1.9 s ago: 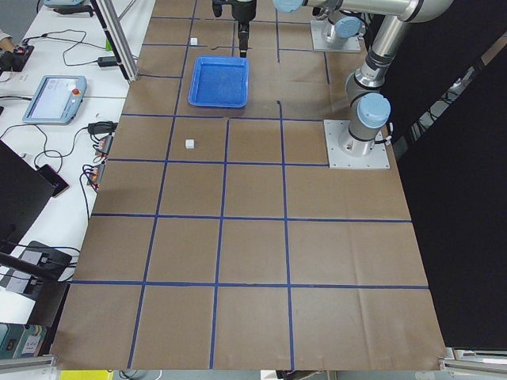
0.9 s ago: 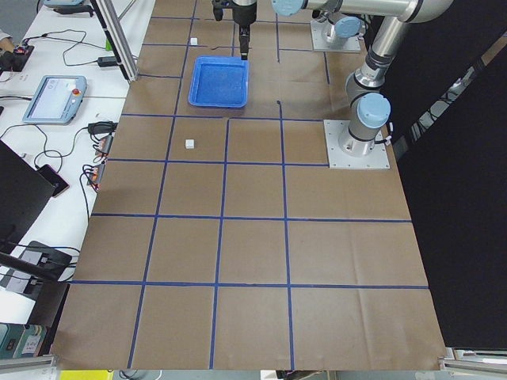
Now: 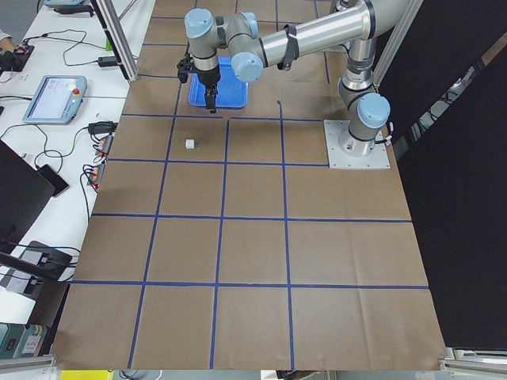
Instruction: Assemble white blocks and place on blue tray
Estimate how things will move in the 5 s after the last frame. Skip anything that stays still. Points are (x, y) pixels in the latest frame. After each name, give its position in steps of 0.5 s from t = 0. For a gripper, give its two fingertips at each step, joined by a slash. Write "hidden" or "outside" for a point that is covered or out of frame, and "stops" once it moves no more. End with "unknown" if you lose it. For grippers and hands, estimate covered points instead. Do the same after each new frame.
small white block: (189, 144) (189, 144) (189, 143) (189, 141) (189, 138) (193, 130) (208, 107) (218, 91) (221, 84) (224, 87) (224, 88)
robot's left gripper: (214, 112)/(216, 94) (201, 136)/(203, 120) (194, 152)/(196, 136) (191, 153)/(193, 140) (191, 149)/(192, 143) (195, 129)/(198, 124) (210, 104)/(216, 101) (215, 94)/(222, 94) (219, 85)/(226, 86) (221, 89)/(228, 89) (216, 87)/(231, 87)
robot's right gripper: outside outside (196, 3)/(179, 1) (196, 19)/(179, 19) (201, 34)/(184, 34) (203, 40)/(187, 40) (203, 41)/(188, 41) (200, 42)/(191, 42) (197, 40)/(191, 40) (195, 33)/(189, 32) (200, 29)/(194, 29)

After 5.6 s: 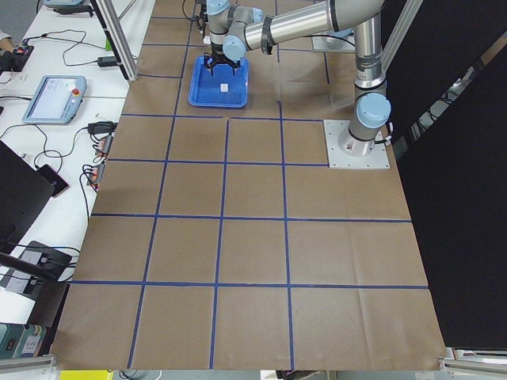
small white block: (207, 40) (215, 58) (224, 73) (228, 80) (228, 82) stops
robot's left gripper: (214, 75)/(233, 74) (225, 61)/(247, 58) (230, 63)/(250, 55) (237, 62)/(246, 49) (242, 60)/(241, 45) stops
robot's right gripper: (212, 41)/(205, 41) (220, 60)/(213, 59) (228, 74)/(221, 73) (232, 82)/(225, 82) (234, 85)/(227, 84) (233, 85)/(226, 84) (231, 83)/(224, 83) stops

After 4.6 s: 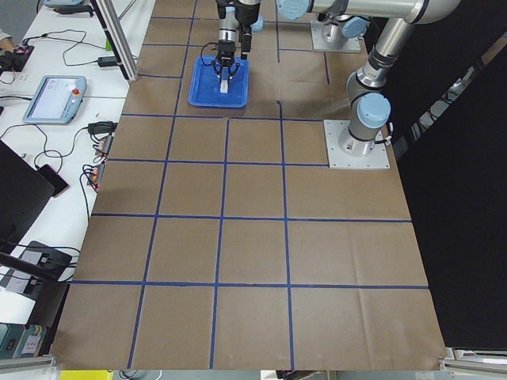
robot's right gripper: (228, 85)/(222, 84) (229, 85)/(222, 84) (229, 85)/(222, 84) (229, 85)/(222, 84) (229, 85)/(222, 84) (231, 84)/(220, 83) (231, 79)/(214, 76) (226, 61)/(211, 57) (226, 33)/(216, 26) (240, 10)/outside outside

